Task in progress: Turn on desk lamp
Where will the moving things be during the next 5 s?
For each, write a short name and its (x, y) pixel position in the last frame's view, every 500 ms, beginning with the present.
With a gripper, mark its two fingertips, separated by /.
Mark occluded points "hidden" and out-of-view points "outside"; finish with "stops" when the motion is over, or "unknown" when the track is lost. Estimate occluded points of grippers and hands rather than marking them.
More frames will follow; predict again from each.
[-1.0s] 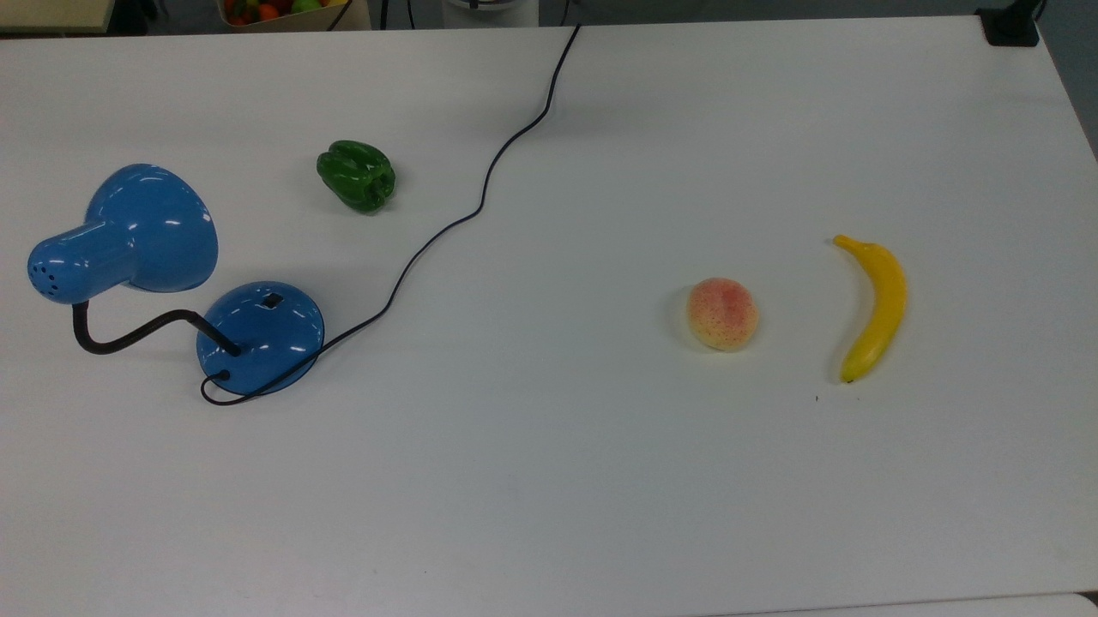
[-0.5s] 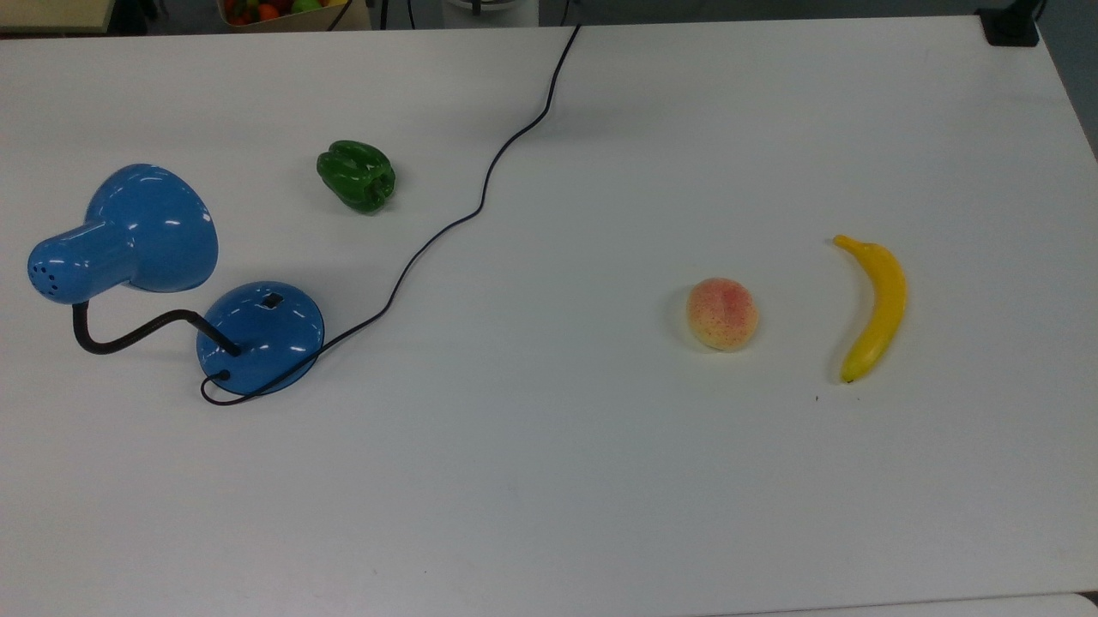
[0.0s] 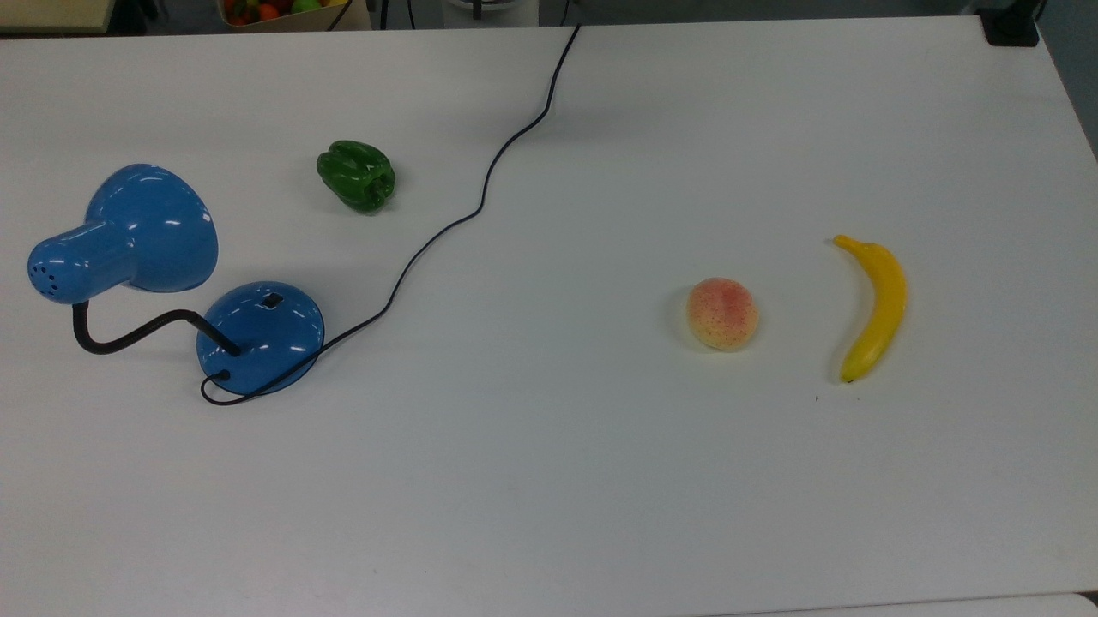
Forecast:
gripper: (376, 4)/(470, 11) (385, 13)/(463, 18) (424, 22)/(425, 22) (420, 58)/(421, 58) (373, 137)/(374, 137) (334, 206)/(335, 206) (299, 258)/(299, 259) (277, 285)/(278, 286) (272, 298)/(273, 298) stops

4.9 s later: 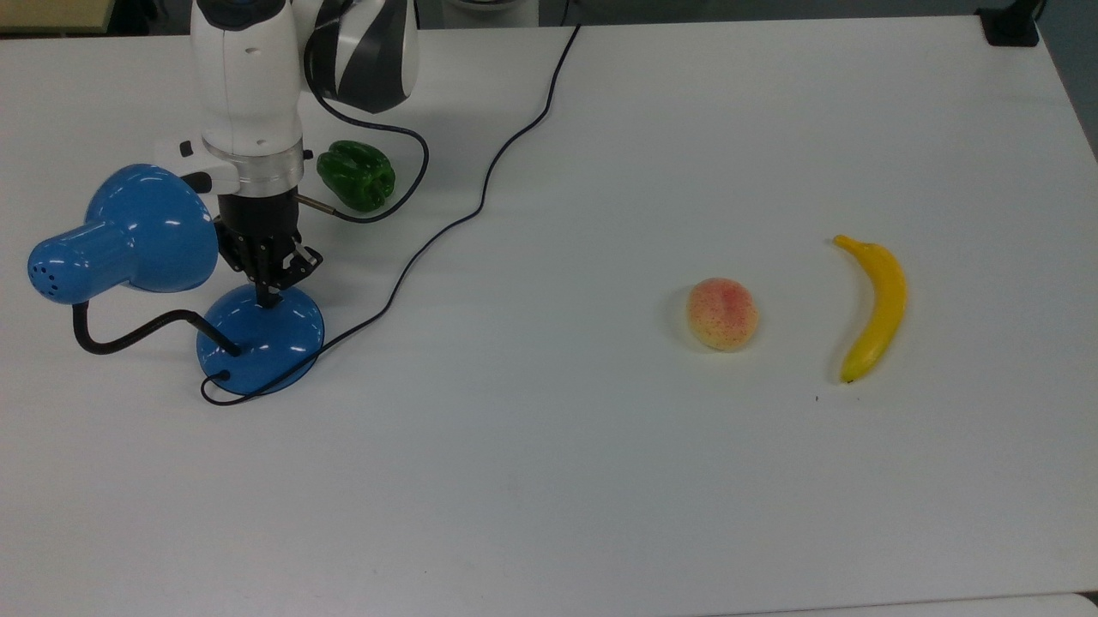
gripper: (268, 304)/(269, 304) (266, 304)/(266, 304) (259, 313)/(260, 313) (258, 314)/(259, 314) (258, 309)/(259, 309) (258, 305)/(259, 305) (259, 305)/(260, 306) (259, 309)/(259, 309) (259, 311)/(259, 311) (288, 273)/(289, 274) (394, 201)/(395, 201)

